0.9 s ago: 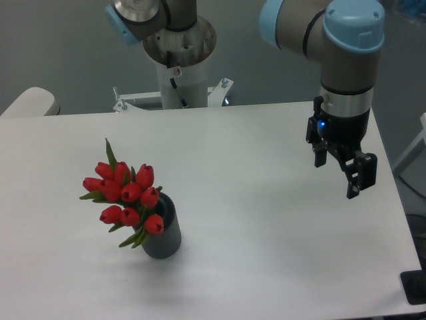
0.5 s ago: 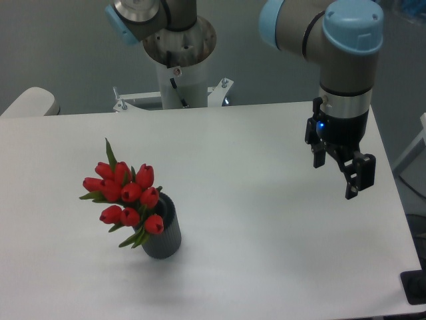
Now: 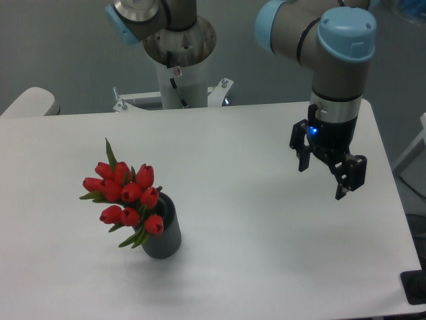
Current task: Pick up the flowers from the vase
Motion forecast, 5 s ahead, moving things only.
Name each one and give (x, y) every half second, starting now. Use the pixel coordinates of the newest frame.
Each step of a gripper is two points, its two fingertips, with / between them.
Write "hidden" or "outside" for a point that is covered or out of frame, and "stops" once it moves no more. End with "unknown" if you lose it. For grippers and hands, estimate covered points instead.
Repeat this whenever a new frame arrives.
gripper: (340, 194)/(305, 169) (322, 190)/(284, 170) (272, 197)/(236, 174) (224, 202)/(192, 176) (192, 200)/(163, 171) (176, 203)/(148, 173) (165, 212)/(138, 181) (155, 218)/(130, 185) (152, 221)/(131, 193) (147, 217)/(136, 202) (152, 216)/(140, 202)

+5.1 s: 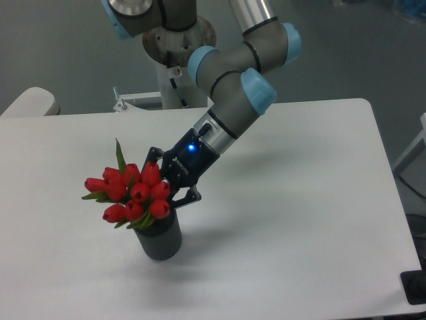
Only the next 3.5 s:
red tulip bouquet: (134, 195) (139, 184) (139, 171) (151, 164) (211, 180) (270, 196) (302, 212) (311, 219)
gripper: (152, 214)/(140, 200) (156, 205)/(142, 191) (157, 197)/(140, 182) (155, 186)/(136, 170) (192, 185)/(170, 170) (278, 222)/(255, 208) (311, 238)/(288, 227) (324, 242)/(301, 231)

